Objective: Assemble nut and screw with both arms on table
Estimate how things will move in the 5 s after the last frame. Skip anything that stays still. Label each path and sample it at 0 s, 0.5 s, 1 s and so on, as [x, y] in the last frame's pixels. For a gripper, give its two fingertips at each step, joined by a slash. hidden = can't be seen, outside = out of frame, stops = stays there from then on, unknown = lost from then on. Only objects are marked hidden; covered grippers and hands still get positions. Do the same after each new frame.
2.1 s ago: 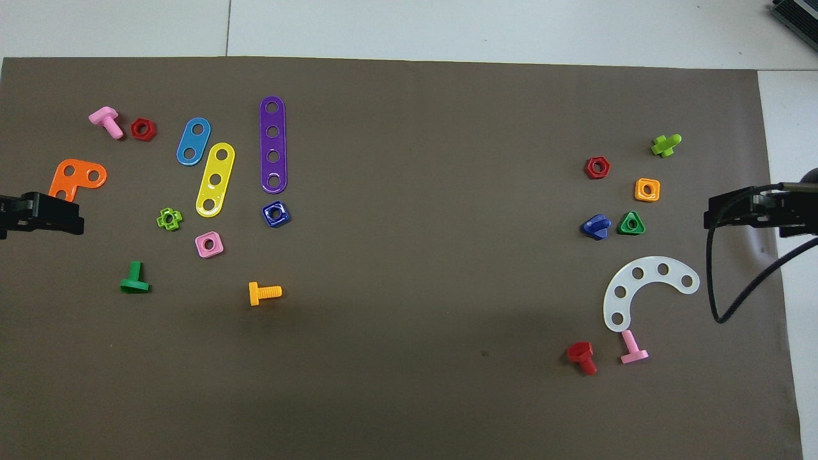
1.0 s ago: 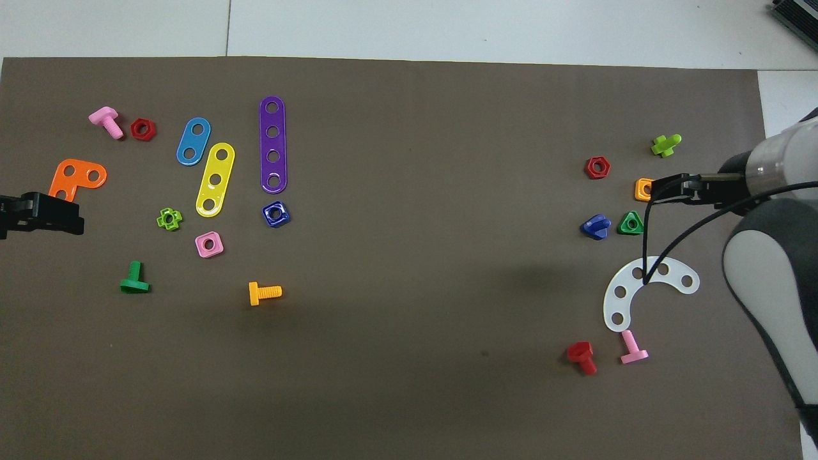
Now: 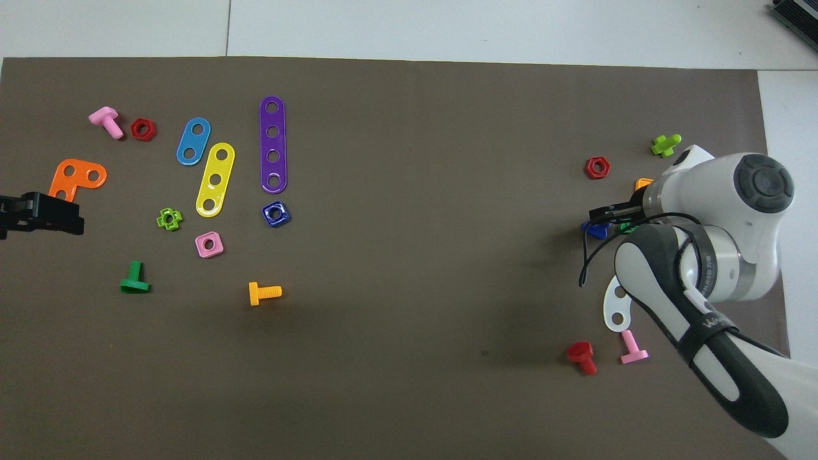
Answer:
blue screw with triangular head: [596, 227] [596, 227] [597, 227] [599, 224] [591, 212] [576, 199] hidden hidden hidden [396, 222] [396, 222]
robot's left gripper: [74, 225]/[0, 230] [74, 225]/[0, 230] [74, 225]/[0, 230] [74, 225]/[0, 230] [74, 225]/[0, 230] [74, 225]/[1, 230] [79, 225]/[6, 229] [81, 224]/[8, 228] [92, 222]/[25, 217] [106, 222]/[41, 220] [216, 208]/[163, 211]
robot's right gripper: [636, 211]/[600, 216] [625, 218]/[600, 222] [621, 222]/[599, 225] [613, 223]/[604, 224] [610, 202]/[600, 202] [504, 200]/[494, 198] [434, 215]/[425, 213] [414, 223]/[405, 221] [420, 219]/[391, 213] [522, 177]/[471, 161] [660, 179]/[600, 163]

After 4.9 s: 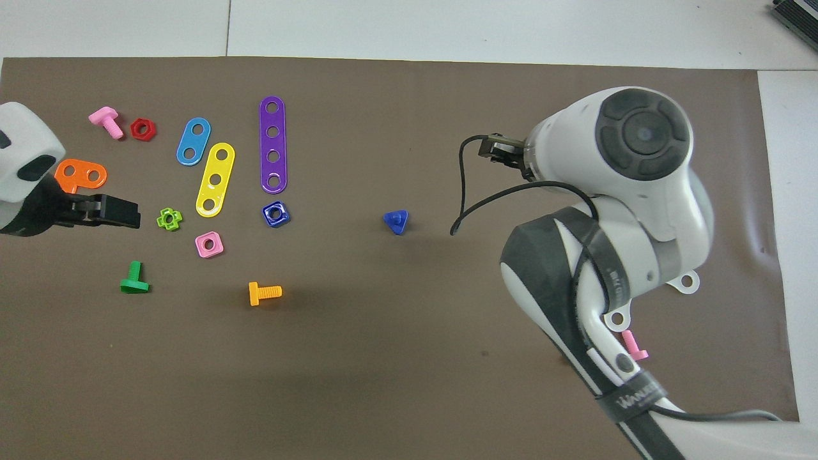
robot's left gripper: [185, 215]/[128, 215] [261, 195]/[215, 205] [283, 199]/[246, 214] [288, 202]/[256, 216] [287, 209]/[260, 220] [285, 211]/[264, 219] [281, 194]/[260, 200] [339, 188]/[317, 192] [379, 200]/[356, 203] [400, 209]/[377, 211] [404, 211]/[381, 213]
robot's right gripper: [618, 174]/[561, 157] [734, 208]/[667, 195] [738, 213]/[671, 202] [778, 216]/[707, 208] [774, 217]/[704, 210] [771, 218]/[702, 211] [770, 218]/[700, 211] [774, 218]/[705, 210] [767, 218]/[697, 211] stops

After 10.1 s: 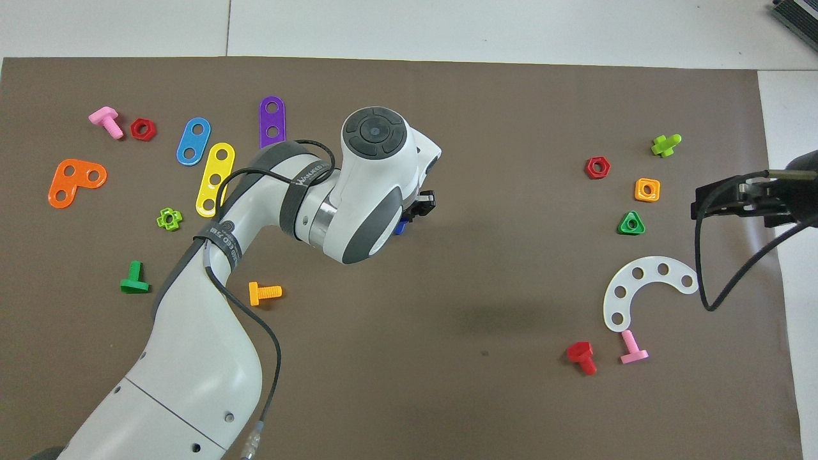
robot's left gripper: [408, 214]/[385, 216] [408, 213]/[385, 215] [409, 213]/[386, 216] [406, 219]/[384, 222] [406, 218]/[383, 221] [407, 217]/[385, 220] [414, 217]/[377, 221] [393, 190]/[347, 199] [251, 143]/[195, 155] [158, 161]/[100, 165] [121, 186]/[57, 188]

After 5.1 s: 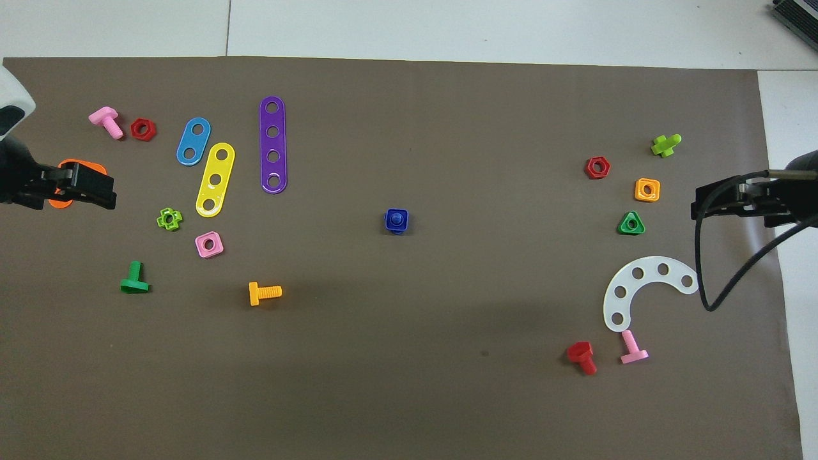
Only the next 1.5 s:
robot's left gripper: [111, 195]/[43, 196] [102, 214]/[30, 214] [101, 215]/[31, 216] [99, 208]/[26, 208]

